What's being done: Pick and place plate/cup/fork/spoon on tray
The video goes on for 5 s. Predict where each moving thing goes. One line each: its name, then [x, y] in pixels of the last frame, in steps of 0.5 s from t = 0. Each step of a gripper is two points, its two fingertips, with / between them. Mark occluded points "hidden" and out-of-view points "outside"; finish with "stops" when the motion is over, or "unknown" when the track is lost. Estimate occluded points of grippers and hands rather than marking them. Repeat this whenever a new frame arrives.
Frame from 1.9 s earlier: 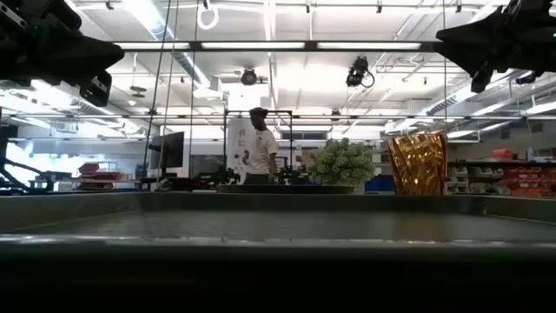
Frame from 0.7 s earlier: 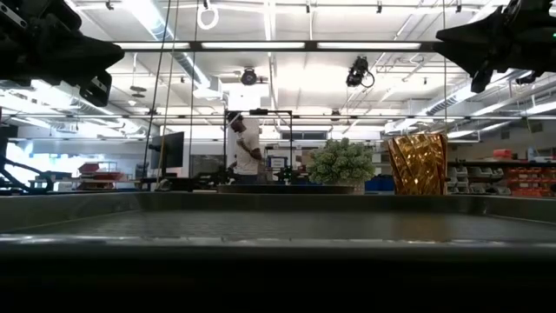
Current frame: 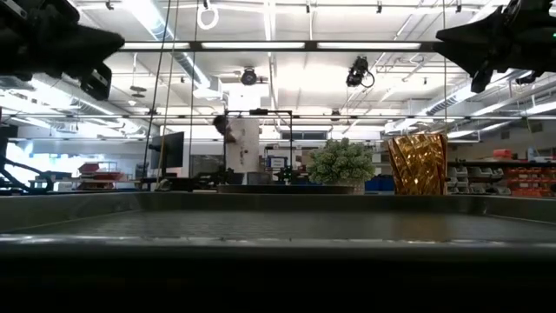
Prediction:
amber faceted cup: [419, 167] [419, 167] [419, 167] [419, 167] [419, 167] [419, 167] [419, 167] [419, 167] [419, 167] [407, 167] [375, 167]
robot's left gripper: [122, 39]/[120, 37] outside [144, 37]/[144, 35] [183, 60]/[184, 59] [244, 64]/[246, 57] [308, 74]/[312, 63] [337, 93]/[345, 77] [338, 96]/[344, 83] [322, 119]/[327, 110] [311, 126]/[313, 119] [311, 126]/[312, 120]
robot's right gripper: [436, 37]/[433, 47] [437, 35]/[434, 45] [438, 31]/[434, 45] [441, 23]/[435, 38] [433, 31]/[428, 45] [441, 44]/[439, 57] [441, 95]/[444, 105] [471, 112]/[474, 115] [460, 145]/[463, 146] [429, 163]/[430, 164] [396, 174]/[396, 174]

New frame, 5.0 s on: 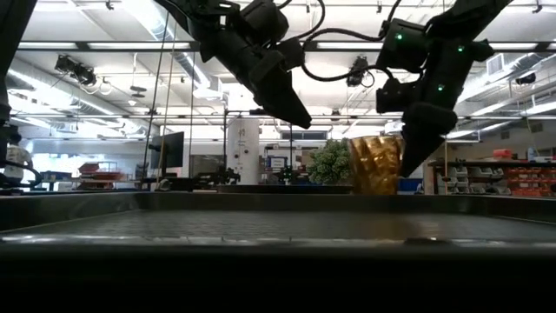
amber faceted cup: [376, 167] [364, 167] [364, 167] [364, 167] [364, 167] [362, 167] [357, 166] [349, 153] [318, 120] [246, 125] [192, 139]
dark round plate: [286, 190] [275, 190] [275, 190] [275, 190] [275, 190] [274, 190] [272, 190] stops
robot's left gripper: [311, 126]/[312, 120] [318, 123]/[319, 118] [341, 120]/[341, 118] [355, 115]/[355, 114] [359, 130]/[357, 132] [353, 139]/[349, 142] [350, 151]/[347, 153] [352, 132]/[352, 132] [315, 86]/[315, 86] [244, 55]/[244, 54] [180, 106]/[180, 106]
robot's right gripper: [399, 175]/[398, 175] [410, 141]/[410, 144] [414, 72]/[415, 83] [424, 21]/[422, 36] [422, 19]/[420, 34] [422, 19]/[420, 34] [422, 18]/[419, 34] [422, 15]/[420, 31] [422, 15]/[419, 30] [421, 11]/[418, 26] [421, 10]/[418, 25]

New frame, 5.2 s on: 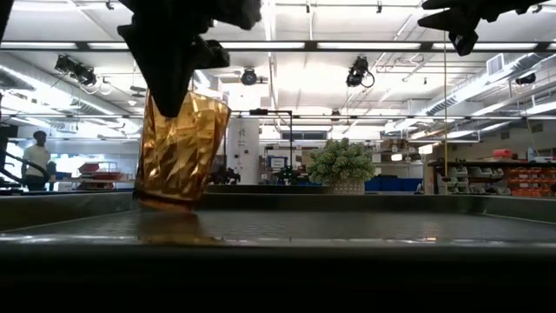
amber faceted cup: [180, 150] [195, 111] [255, 130] [341, 123] [390, 136] [413, 145] [408, 154] [408, 158] stops
robot's left gripper: [170, 114]/[170, 114] [191, 71]/[191, 71] [252, 85]/[252, 85] [345, 94]/[345, 94] [387, 105]/[387, 104] [407, 111]/[407, 111] [389, 130]/[389, 130] [398, 128]/[388, 130] [403, 109]/[392, 114] [351, 104]/[343, 106] [340, 154]/[340, 154]
robot's right gripper: [422, 8]/[418, 23] [419, 11]/[415, 26] [402, 29]/[399, 43] [398, 27]/[396, 41] [402, 25]/[398, 38] [415, 4]/[410, 18] stops

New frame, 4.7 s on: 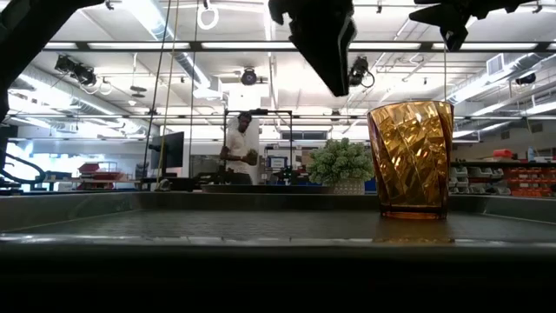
amber faceted cup: [412, 159] [412, 159] [412, 159] [412, 159] [412, 159] [412, 159] [423, 160] [443, 160] [452, 160] stops
robot's left gripper: [341, 98]/[337, 98] [341, 176]/[342, 178] [348, 172]/[349, 173] [316, 157]/[314, 157] [338, 149]/[339, 148] [368, 163]/[373, 161] [385, 177]/[391, 175] [408, 186]/[416, 184] [393, 151]/[398, 148] [314, 116]/[314, 116] [272, 73]/[272, 72]
robot's right gripper: [414, 2]/[410, 17] [414, 1]/[410, 16] outside/[411, 15] outside/[411, 14] outside/[409, 12] outside/[409, 11] outside/[408, 9] outside/[408, 9] outside/[408, 8] outside outside

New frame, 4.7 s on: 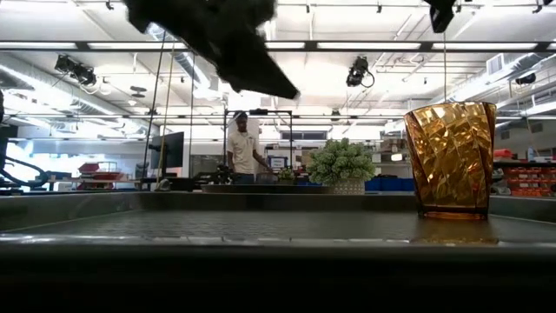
robot's left gripper: [295, 95]/[295, 94] [255, 72]/[255, 72] [225, 72]/[224, 71] [211, 70]/[211, 69] [202, 87]/[202, 86] [192, 91]/[193, 89] [183, 89]/[183, 87] [180, 94]/[181, 91] [180, 112]/[182, 107] [183, 115]/[185, 110] [184, 113]/[186, 109]
robot's right gripper: outside outside/[357, 8] [326, 14]/[326, 27] [300, 29]/[301, 42] [282, 78]/[286, 86] [270, 129]/[274, 131] [273, 145]/[276, 143] [267, 167]/[269, 162] [294, 149]/[297, 144] [305, 166]/[305, 162] [297, 174]/[295, 167]

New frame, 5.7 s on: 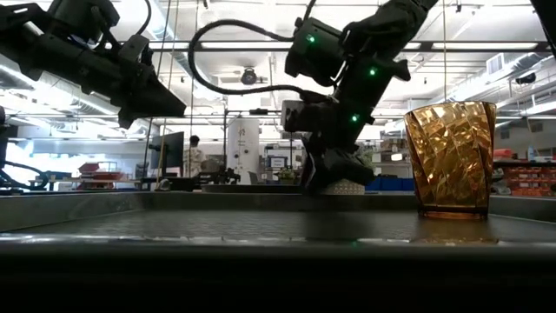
dark round plate: [268, 190] [273, 189] [262, 168] [254, 133] [246, 98] [229, 73] [247, 71] [292, 87] [343, 107] [374, 195] [374, 195]
robot's left gripper: [184, 113]/[186, 109] [184, 113]/[186, 108] [184, 113]/[186, 108] [189, 99]/[190, 94] [197, 65]/[198, 59] [197, 68]/[197, 62] [197, 68]/[197, 62] [197, 68]/[197, 62] [197, 68]/[197, 62] [197, 68]/[197, 62] [169, 100]/[167, 92]
robot's right gripper: [305, 195]/[301, 186] [305, 196]/[303, 192] [288, 174]/[287, 173] [269, 121]/[269, 121] [289, 77]/[288, 78] [363, 49]/[360, 49] [423, 34]/[419, 35] [519, 89]/[512, 89] outside outside outside/[548, 29]

